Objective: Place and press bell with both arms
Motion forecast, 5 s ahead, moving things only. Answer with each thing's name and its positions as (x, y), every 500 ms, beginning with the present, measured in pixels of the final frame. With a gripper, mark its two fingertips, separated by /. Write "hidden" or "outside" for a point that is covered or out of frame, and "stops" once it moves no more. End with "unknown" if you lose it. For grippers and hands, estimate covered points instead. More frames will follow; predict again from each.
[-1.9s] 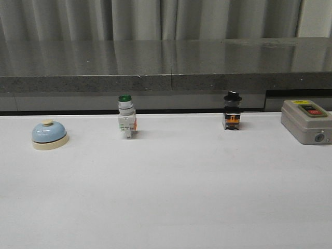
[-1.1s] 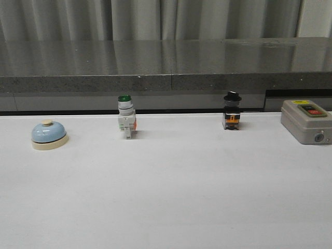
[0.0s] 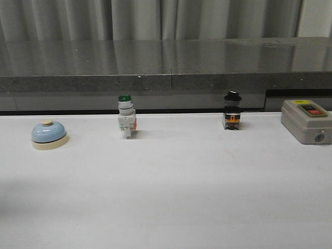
blue bell with cream base: (50, 135) (50, 135) (50, 135) (50, 135) (50, 135) (49, 110) (86, 78) (149, 125) (172, 168) stops
robot's left gripper: outside outside (10, 78)/(47, 81) (32, 122)/(64, 126) (37, 137)/(65, 140) (32, 115)/(55, 118) (68, 72)/(92, 75) (157, 129)/(181, 139) (163, 165)/(187, 179) (157, 167)/(190, 186) (116, 105)/(150, 114)

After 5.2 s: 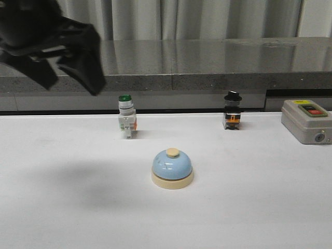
robot's left gripper: (57, 86)/(92, 91) outside outside outside stops

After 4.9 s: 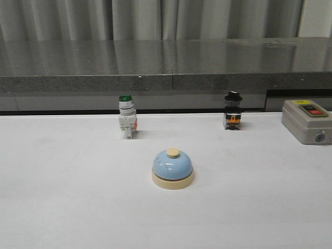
robot's right gripper: outside outside outside (246, 106)/(246, 106) (172, 135)/(172, 135) (171, 150)/(171, 150) (174, 118)/(174, 118) (278, 48)/(278, 48) outside stops

